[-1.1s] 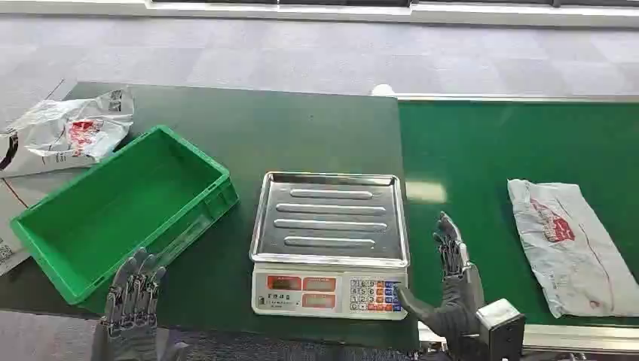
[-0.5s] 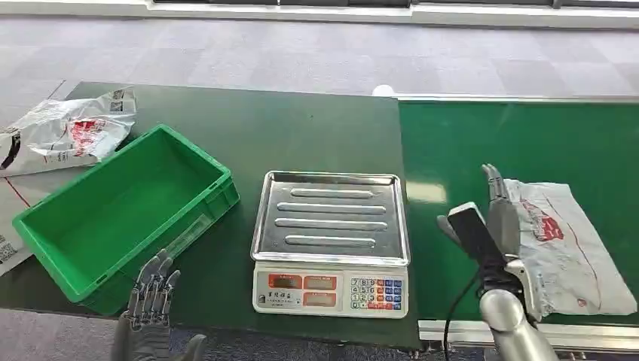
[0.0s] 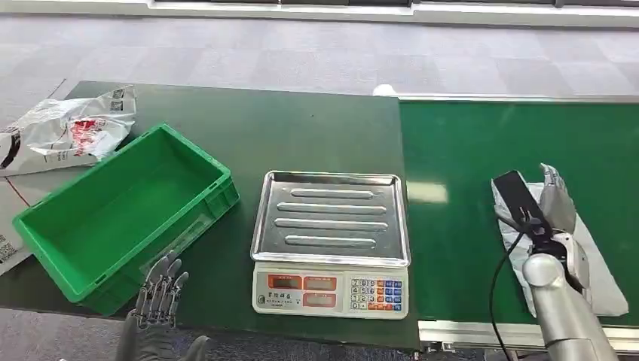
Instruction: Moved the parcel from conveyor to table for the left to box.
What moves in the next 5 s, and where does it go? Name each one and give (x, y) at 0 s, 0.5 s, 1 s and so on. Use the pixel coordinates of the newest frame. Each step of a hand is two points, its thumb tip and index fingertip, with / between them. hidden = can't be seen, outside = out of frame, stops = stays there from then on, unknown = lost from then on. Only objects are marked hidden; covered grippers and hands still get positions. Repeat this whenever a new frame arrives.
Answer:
white plastic parcel with red print: (557, 249) (547, 248) (544, 248) (538, 238) (524, 194) (456, 163) (354, 194) (321, 216) (331, 211) (346, 212) (368, 221)
white plastic parcel with red print: hidden hidden hidden hidden hidden hidden hidden hidden (637, 192) (635, 206) (632, 215)
left robot hand: (205, 338)/(179, 260) (218, 344)/(199, 263) (221, 343)/(202, 266) (218, 341)/(197, 266) (213, 331)/(189, 259) (215, 324)/(190, 252) (223, 321)/(201, 249) (231, 322)/(211, 249) (238, 324)/(220, 250) (239, 304)/(203, 226) (244, 248)/(199, 178)
right robot hand: (496, 210)/(542, 165) (543, 253)/(587, 248) (545, 266)/(576, 263) (547, 255)/(574, 245) (556, 202)/(577, 177) (496, 173)/(508, 134) (388, 184)/(384, 139) (353, 193)/(355, 151) (367, 193)/(394, 155) (397, 179)/(456, 122) (409, 205)/(457, 152)

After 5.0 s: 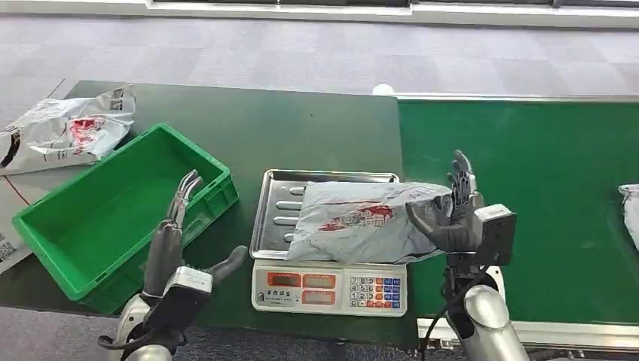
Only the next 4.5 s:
white plastic parcel with red print: (368, 221) (370, 222) (373, 222) (374, 222) (377, 223) (387, 225) (394, 221) (364, 189) (206, 100) (60, 135)
white plastic parcel with red print: (632, 215) (630, 222) (627, 228) (625, 233) (622, 237) (618, 240) (615, 241) (611, 242) (605, 243) (600, 243)
left robot hand: (244, 248)/(199, 178) (284, 263)/(266, 189) (327, 257)/(327, 187) (346, 249)/(340, 179) (350, 236)/(342, 180) (349, 233)/(352, 208) (348, 229)/(350, 211) (314, 205)/(307, 182) (157, 139)/(133, 108) (18, 175)/(2, 150)
right robot hand: (409, 205)/(457, 152) (409, 227)/(452, 174) (490, 244)/(610, 212) (500, 245)/(628, 214) (514, 236)/(634, 214) (548, 234)/(637, 247) (589, 246)/(637, 289) (599, 255)/(637, 299) (553, 253)/(636, 271) (511, 272)/(628, 240)

